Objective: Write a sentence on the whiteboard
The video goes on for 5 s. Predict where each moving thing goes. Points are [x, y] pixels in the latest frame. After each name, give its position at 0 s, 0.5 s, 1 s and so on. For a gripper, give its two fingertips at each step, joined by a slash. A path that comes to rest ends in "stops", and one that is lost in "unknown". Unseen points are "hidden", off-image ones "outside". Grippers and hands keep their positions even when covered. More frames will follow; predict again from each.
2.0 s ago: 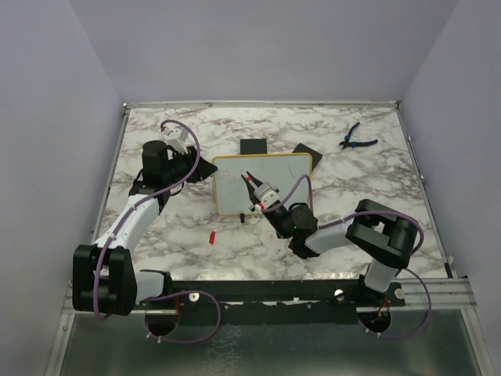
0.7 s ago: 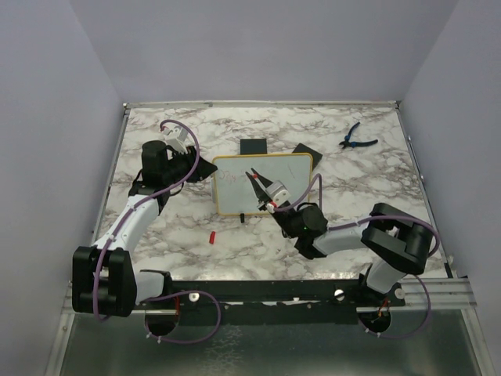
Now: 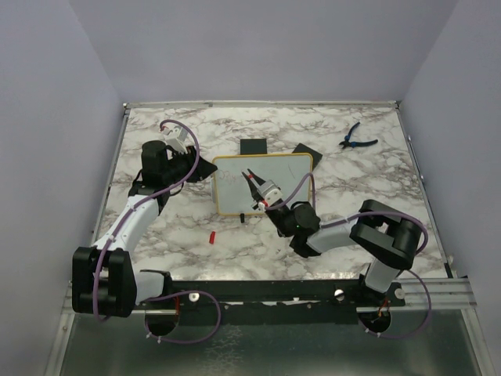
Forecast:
red marker: [257, 189] [255, 188] [255, 188] [261, 190] [266, 191] [269, 192] [267, 191] [264, 190] stops

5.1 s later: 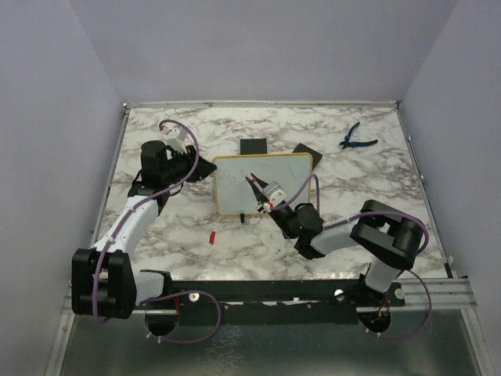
red marker: [261, 191] [261, 190] [263, 191] [266, 192] [275, 193] [271, 192] [265, 191] stops

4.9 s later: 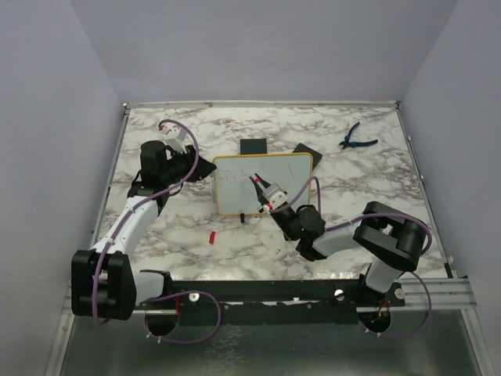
red marker: [263, 192] [261, 190] [261, 188] [264, 191] [267, 193] [270, 196] [276, 197] [284, 196] [285, 190] [277, 190] [272, 190]
robot's right gripper: [253, 174]/[254, 173] [253, 169]/[254, 169] [253, 167]/[254, 166] [254, 171]/[255, 170] [256, 174]/[257, 173] [256, 174]/[257, 173] [259, 177]/[260, 176] [265, 175]/[266, 174] [269, 170]/[270, 170] [260, 171]/[262, 170] [258, 173]/[259, 172]

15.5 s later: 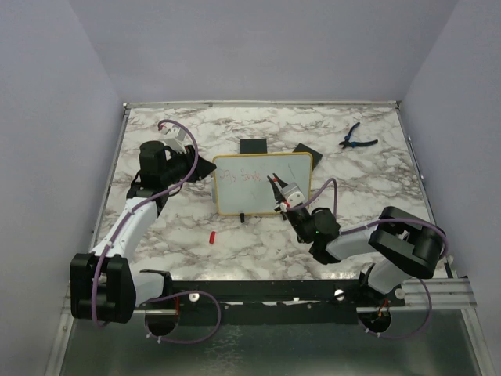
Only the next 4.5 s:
red marker: [281, 192] [283, 191] [283, 190] [283, 189] [288, 190] [292, 191] [288, 192] stops

